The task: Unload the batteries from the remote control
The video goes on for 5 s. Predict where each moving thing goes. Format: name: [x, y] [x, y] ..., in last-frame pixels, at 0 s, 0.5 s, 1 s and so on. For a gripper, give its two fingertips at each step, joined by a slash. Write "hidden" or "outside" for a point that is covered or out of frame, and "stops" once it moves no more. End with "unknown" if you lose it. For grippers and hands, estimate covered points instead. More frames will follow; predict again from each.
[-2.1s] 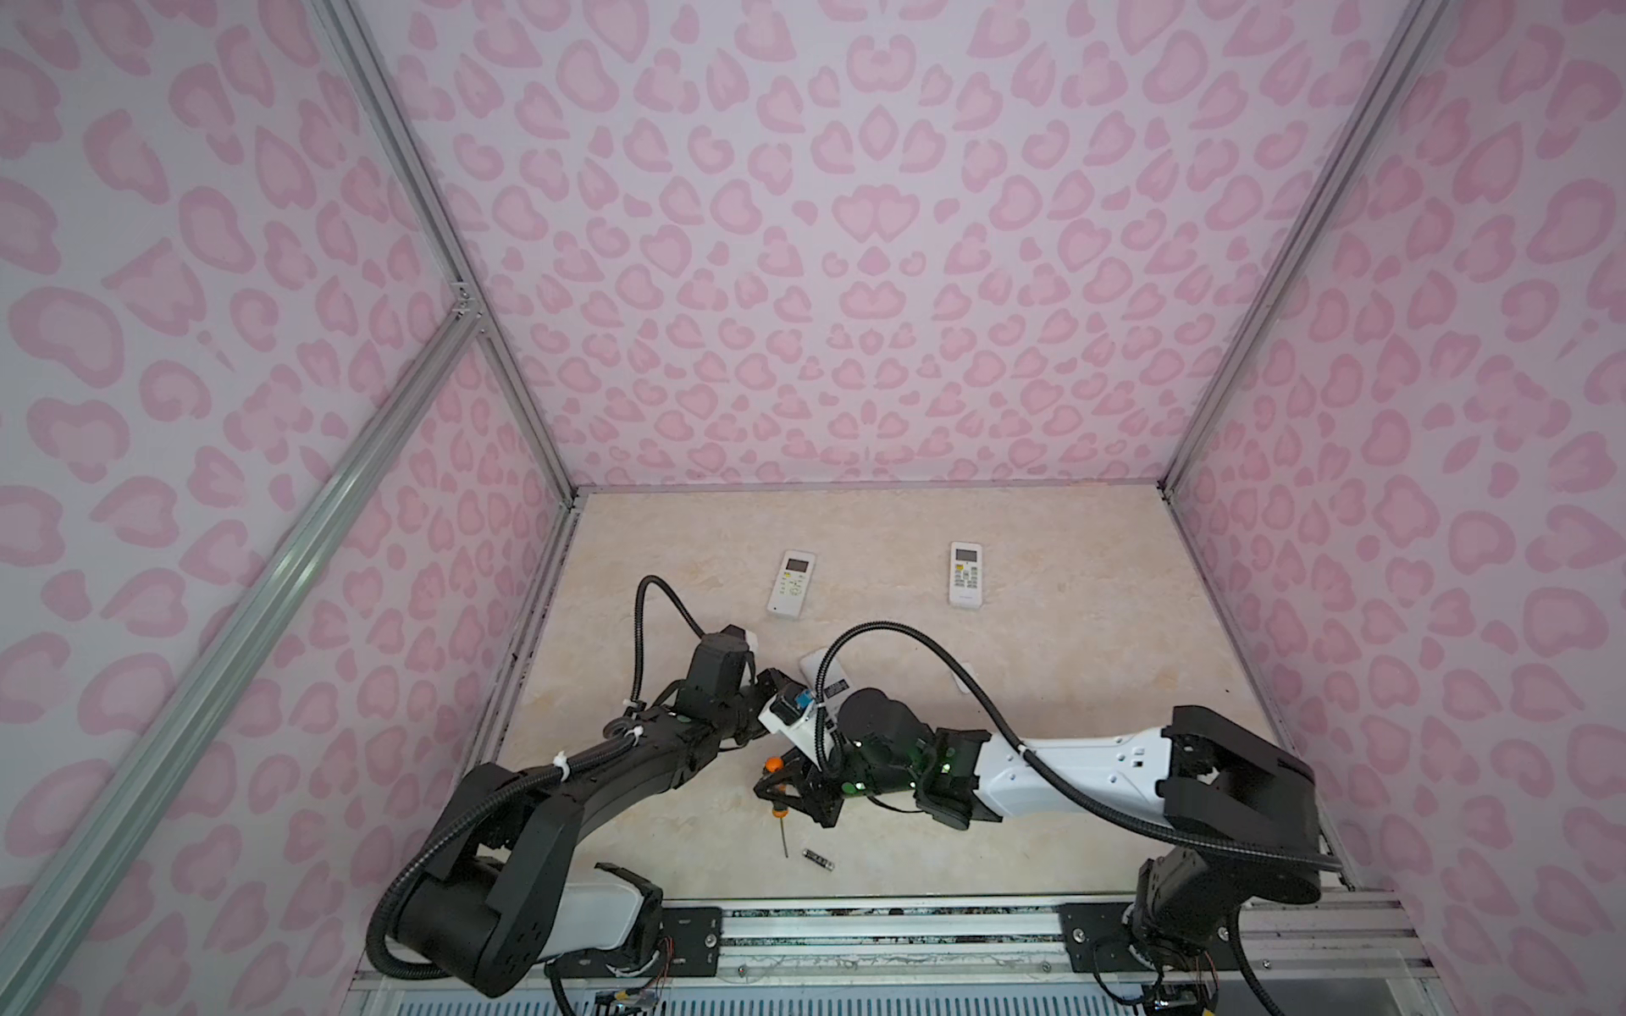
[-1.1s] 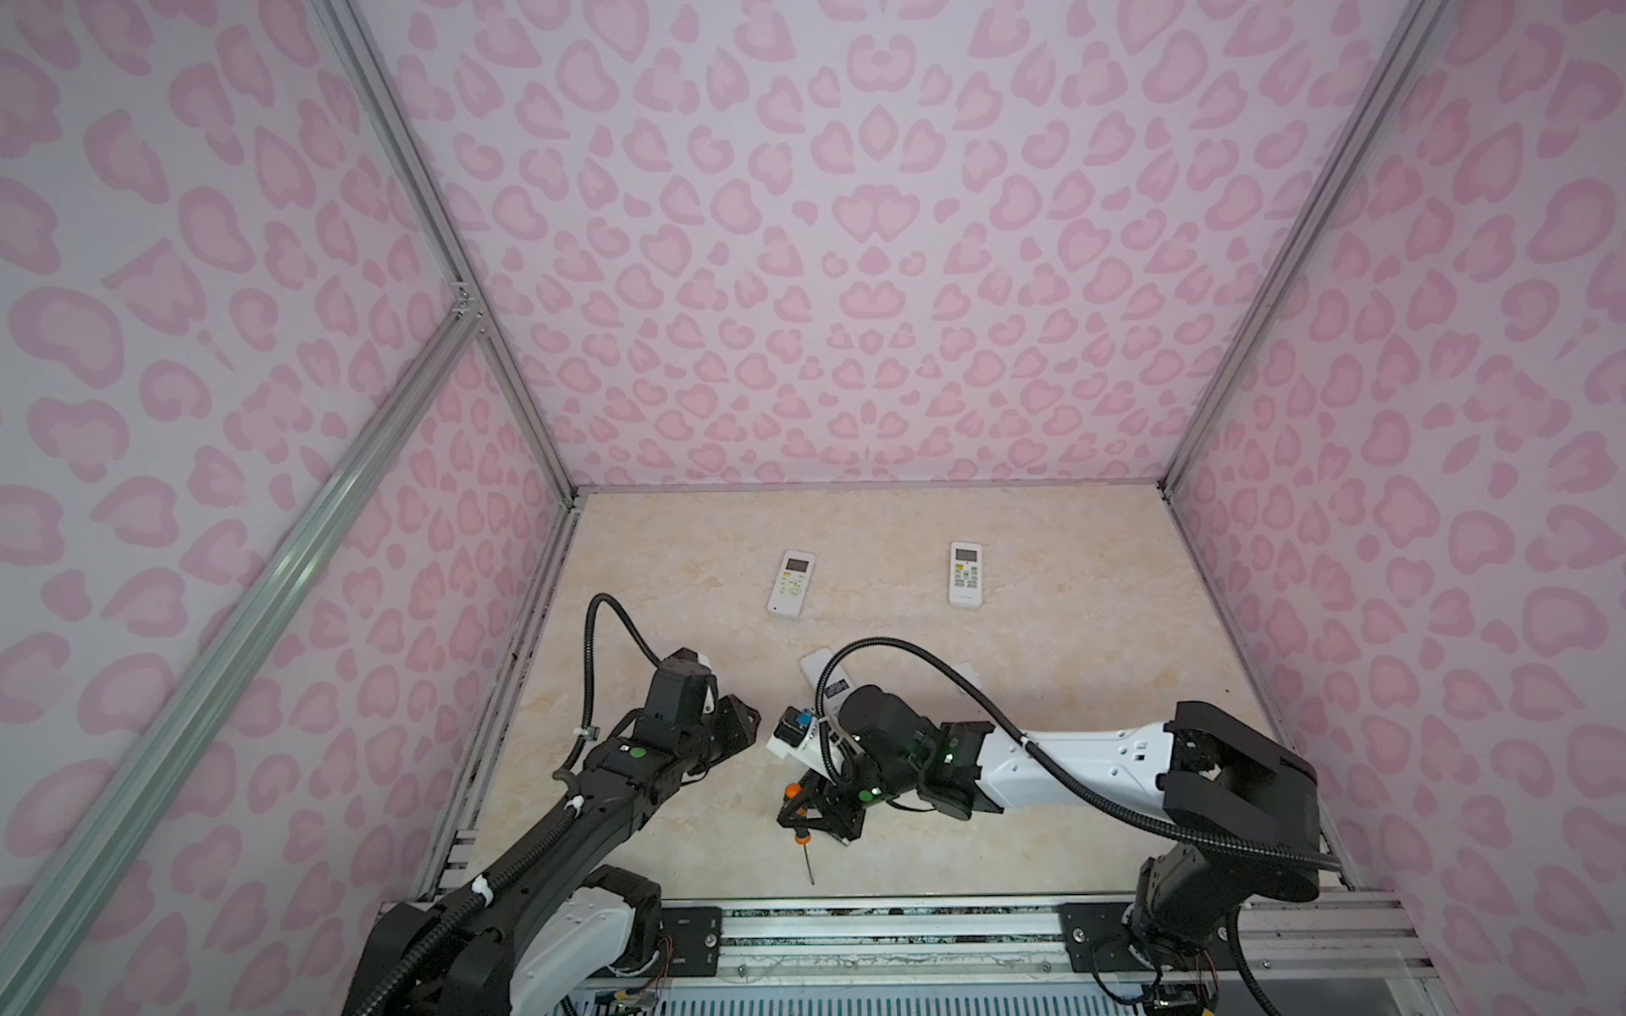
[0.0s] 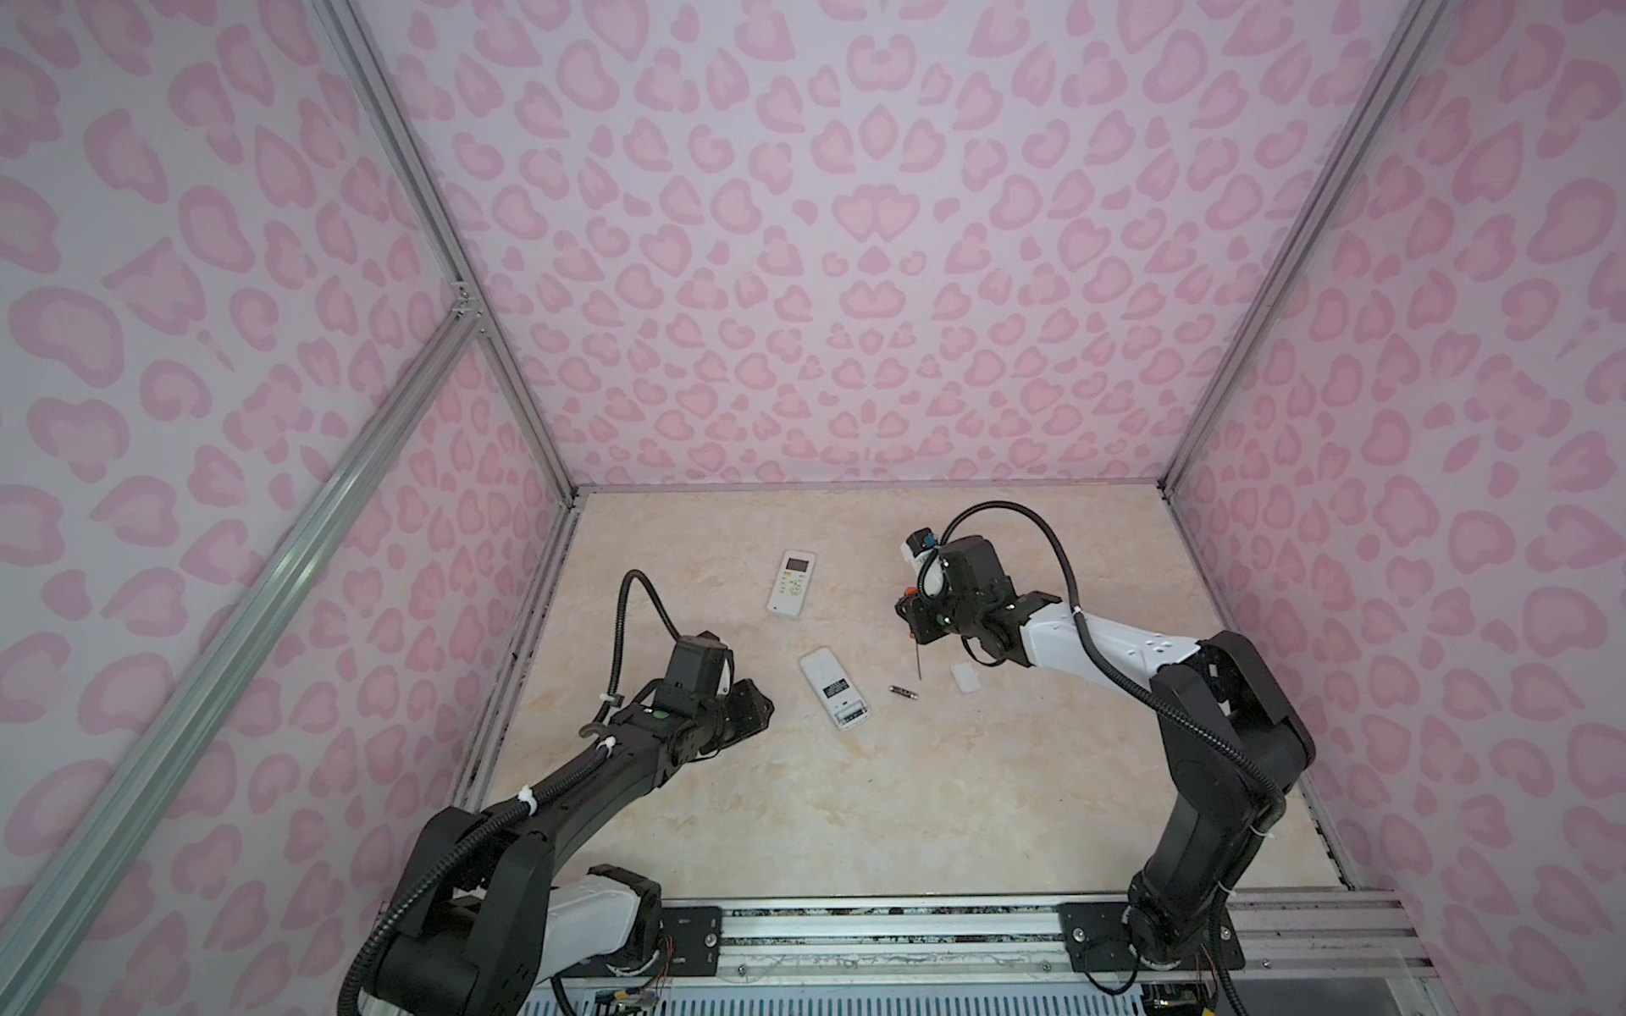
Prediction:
orange and black screwdriver: [912, 625] [914, 627] [883, 627] [844, 626] [805, 625] [846, 620] [873, 625] stops
small black battery: [851, 711] [851, 711] [854, 708] [858, 703] [861, 698] [861, 698] [861, 698] [864, 692] [868, 681] stops
robot's left gripper: [756, 715]/[773, 706] [760, 711]/[776, 703] [778, 707]/[798, 697] [795, 716]/[812, 708] [785, 710]/[802, 702] [783, 654]/[800, 647] [831, 633]/[838, 631] [832, 657]/[839, 655] [827, 663]/[839, 661] [799, 668]/[826, 661] [798, 684]/[824, 675]
robot's right gripper: [899, 609]/[908, 605] [898, 613]/[907, 609] [883, 599]/[893, 593] [822, 586]/[831, 581] [787, 610]/[795, 605] [833, 602]/[843, 598] [867, 606]/[877, 603] stops

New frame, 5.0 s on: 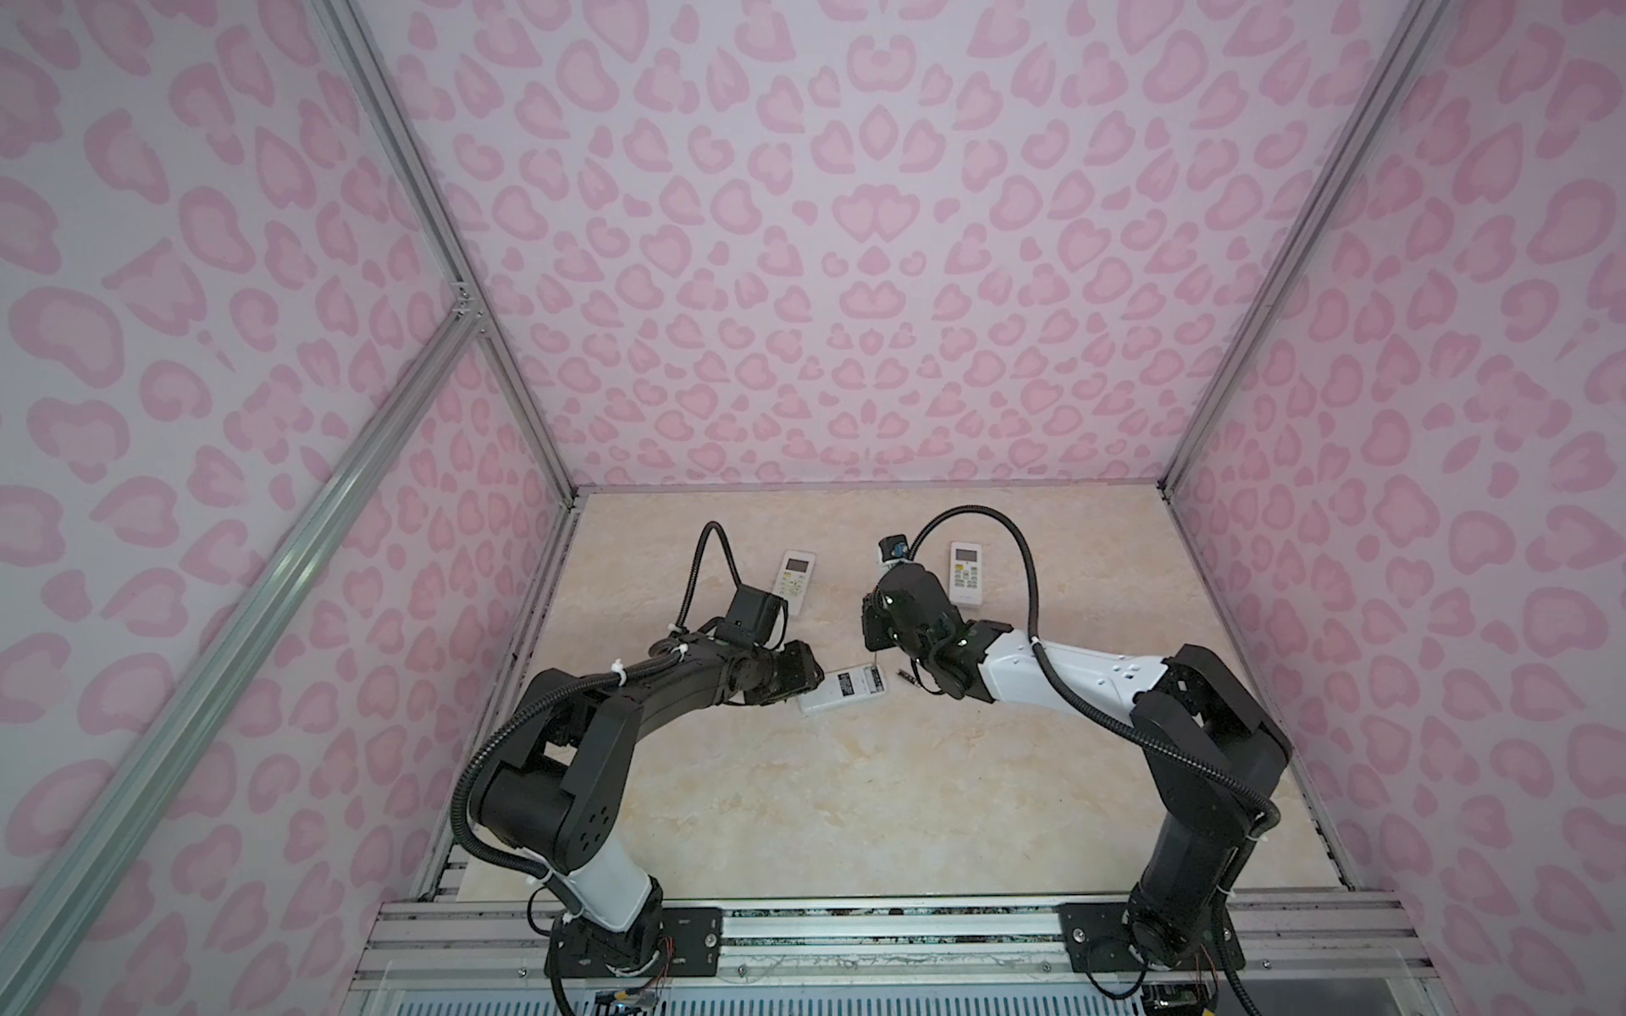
small black battery: [869, 678] [871, 681] [871, 681] [871, 681] [871, 681] [870, 681] [866, 679] [862, 676] [856, 673] [837, 672] [807, 675]
robot's left gripper: [798, 684]/[824, 675] [798, 695]/[822, 686] [801, 706]/[820, 697] [802, 705]/[819, 697] [801, 706]/[815, 699] [801, 705]/[815, 699] [801, 704]/[814, 698] [800, 704]/[814, 698] [800, 704]/[814, 698] [798, 704]/[812, 698] [764, 683]/[784, 672]

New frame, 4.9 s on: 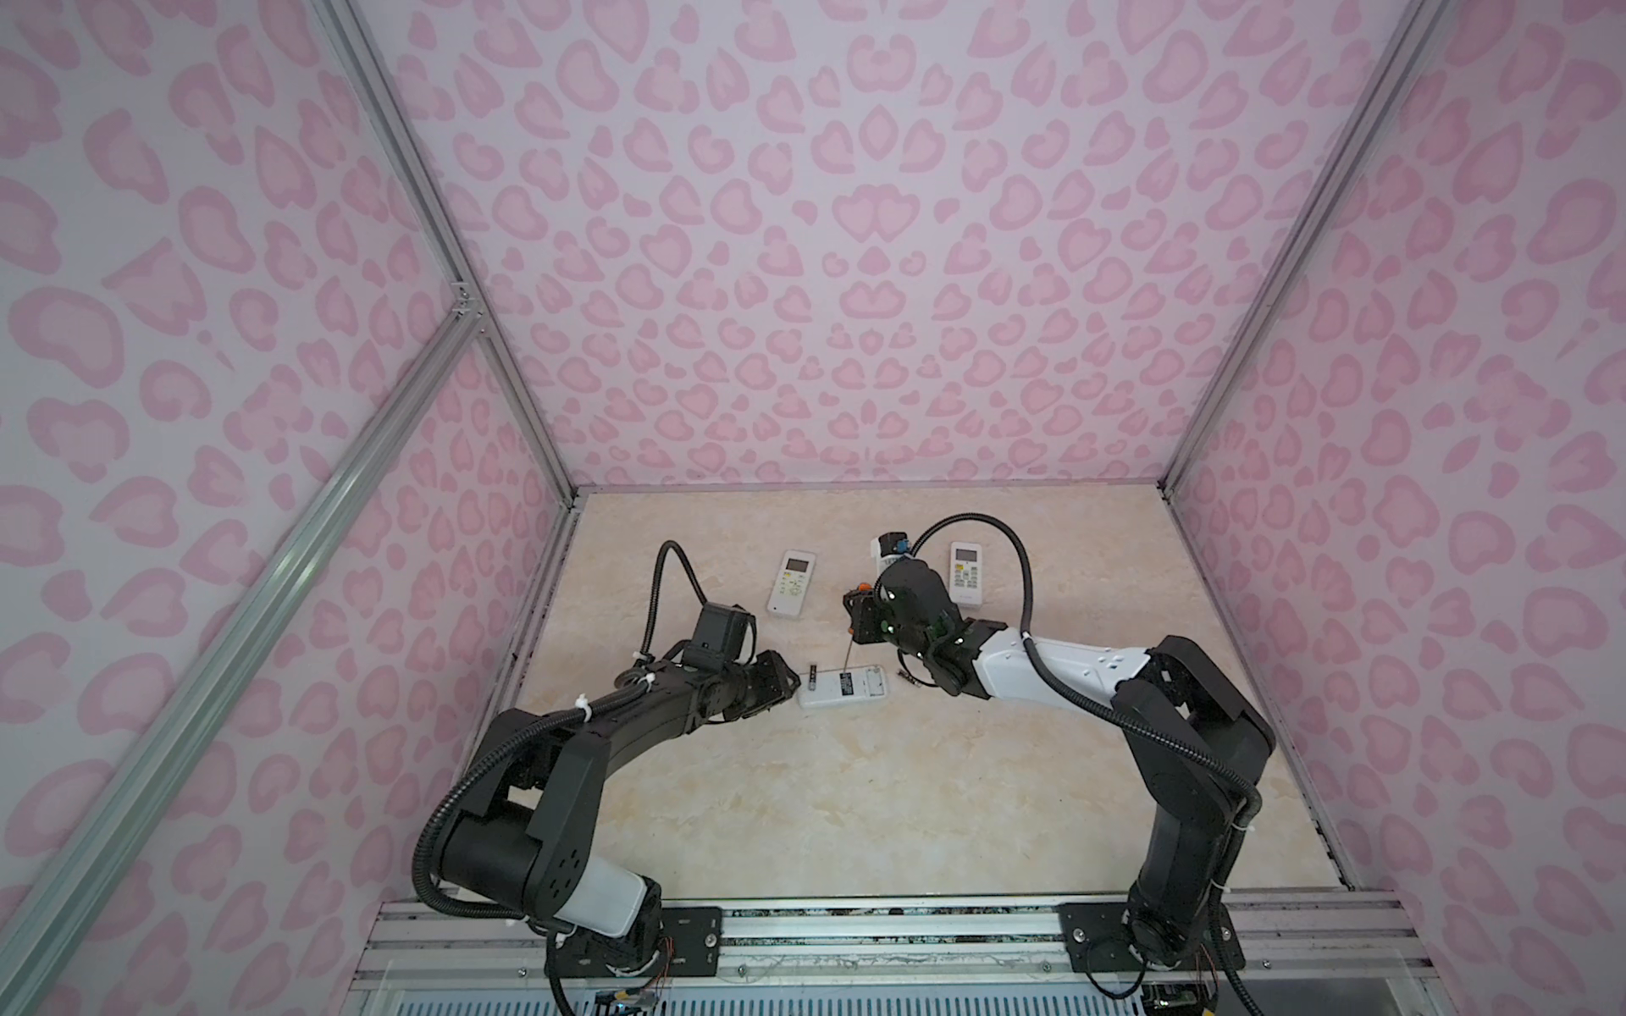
orange and black screwdriver: [856, 622] [861, 622] [886, 617] [939, 650] [988, 752] stops
small black battery: [813, 676] [784, 671] stops
robot's left gripper: [778, 690]/[798, 681] [750, 678]/[761, 672] [759, 664]/[769, 659] [742, 630]/[764, 621] [760, 578]/[796, 573] [758, 576]/[804, 573] [771, 579]/[814, 577] [780, 586]/[814, 585] [785, 592]/[814, 591] stops
robot's right gripper: [848, 599]/[858, 598] [850, 596]/[860, 596] [867, 589]/[878, 588] [954, 622]/[965, 622] [973, 724]/[985, 723] [951, 729]/[975, 725] [948, 724]/[979, 718] [946, 712]/[976, 707] [955, 691]/[984, 688] [930, 680]/[957, 679] [869, 663]/[893, 665]

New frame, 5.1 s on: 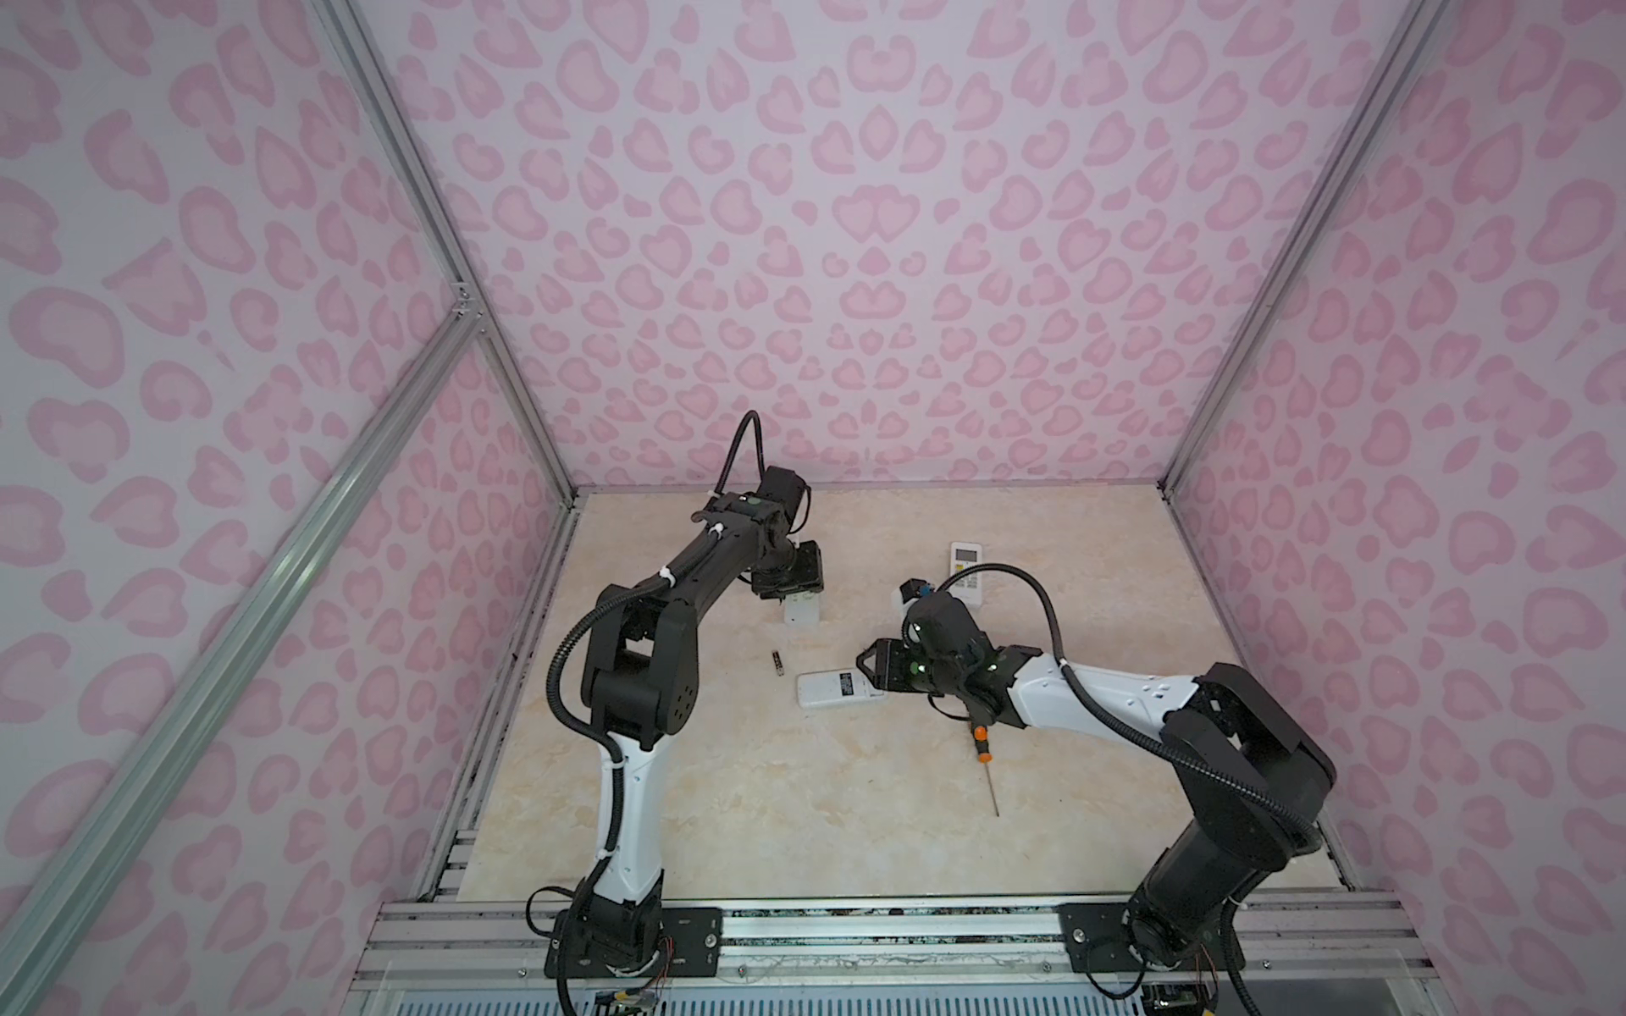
white remote with yellow batteries: [800, 597] [805, 599] [810, 605] [810, 607] [814, 602] [799, 607] [787, 622] [786, 638] [786, 649] [786, 638] [781, 619]
robot's left gripper: [793, 591]/[822, 586] [802, 595]/[831, 586] [810, 602]/[838, 592] [810, 604]/[837, 592] [779, 575]/[819, 562] [746, 593]/[779, 570] [753, 618]/[778, 591] [763, 626]/[772, 615] [763, 625]/[769, 617] [766, 625]/[771, 619] [759, 603]/[764, 598]
robot's right gripper: [858, 660]/[882, 662] [826, 635]/[848, 640] [819, 617]/[837, 625] [822, 615]/[829, 618] [822, 616]/[826, 616] [816, 643]/[821, 640] [804, 652]/[809, 647] [801, 660]/[805, 655] [796, 663]/[822, 635] [842, 634]/[872, 627] [820, 623]/[841, 628]

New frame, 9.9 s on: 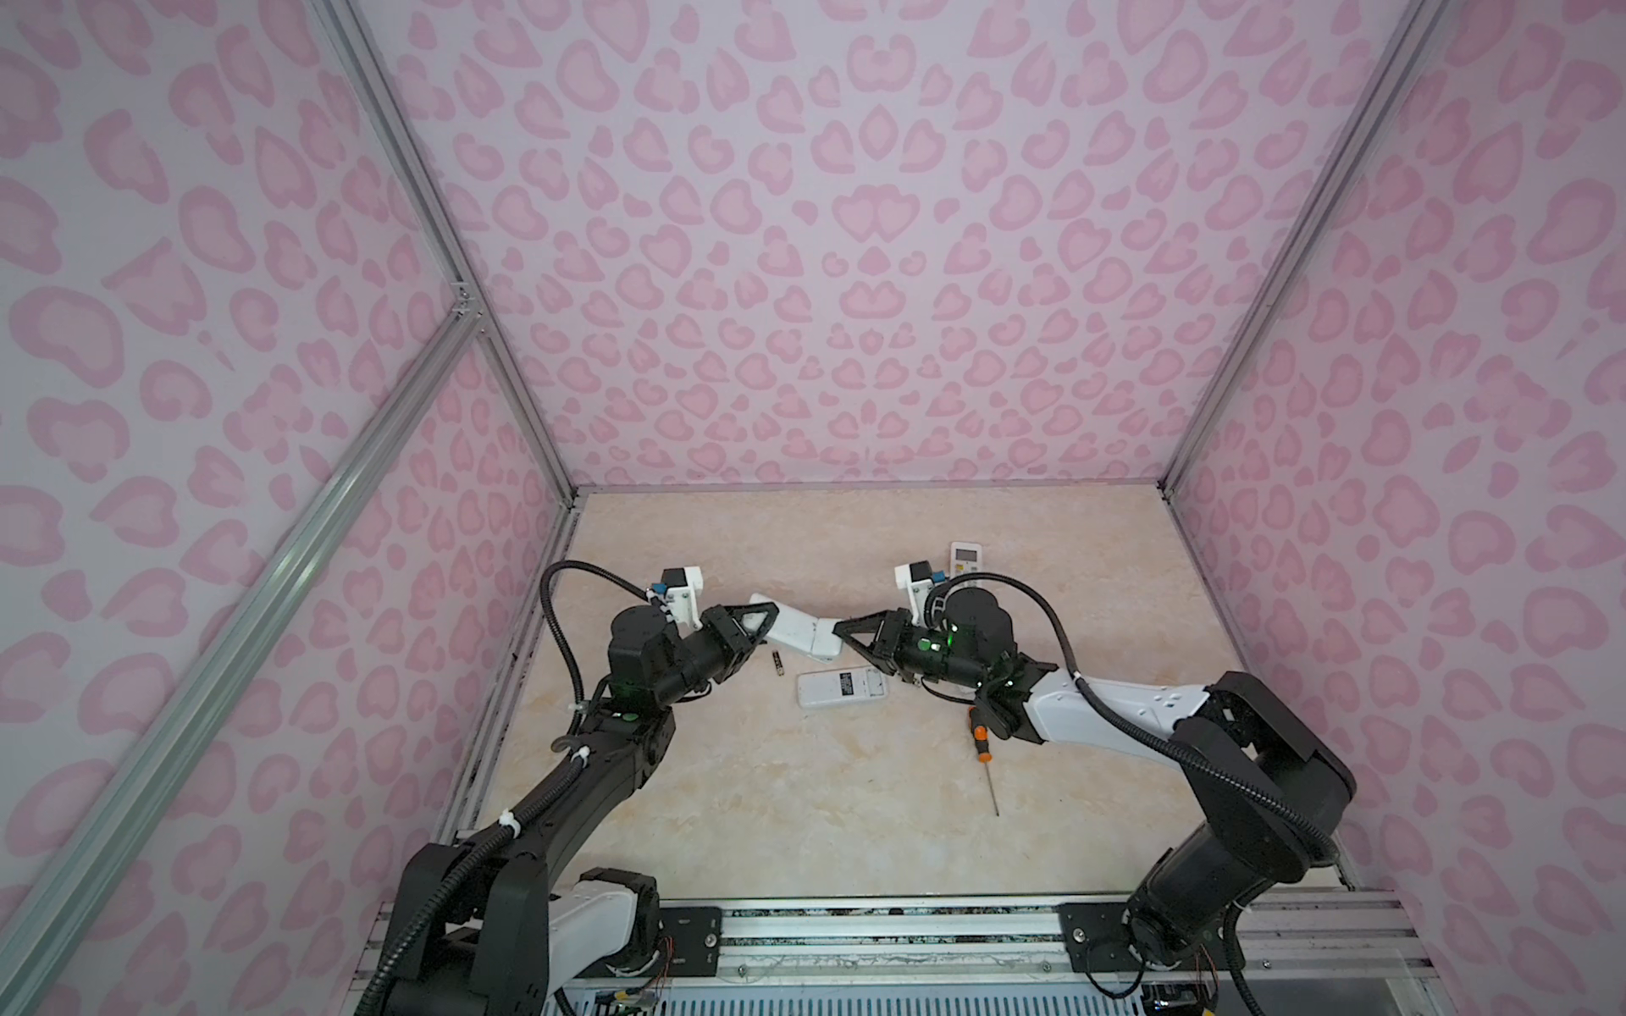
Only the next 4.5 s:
white remote with yellow batteries: [795, 625] [793, 630] [793, 635] [790, 671] [789, 709] [788, 733] [790, 736] [764, 751] [786, 750] [793, 747]
white battery cover: [826, 638] [826, 640] [833, 635] [874, 622] [901, 630] [917, 635] [917, 635] hidden [917, 635] [917, 635]
robot's left gripper: [775, 615]/[777, 610] [775, 619]/[778, 614] [776, 620]/[779, 615] [774, 658]/[778, 653] [770, 713]/[774, 707] [773, 718]/[777, 712] [769, 727]/[780, 713] [724, 745]/[767, 712] [748, 751]/[801, 732] [764, 743]/[814, 719]
robot's right gripper: [835, 629]/[838, 633] [829, 628]/[830, 630] [826, 619]/[826, 620] [868, 604]/[869, 605] [920, 611]/[921, 611] [912, 626]/[914, 626] [896, 627]/[915, 623] [898, 643]/[919, 638] [930, 710]/[956, 705] [817, 769]/[845, 743]

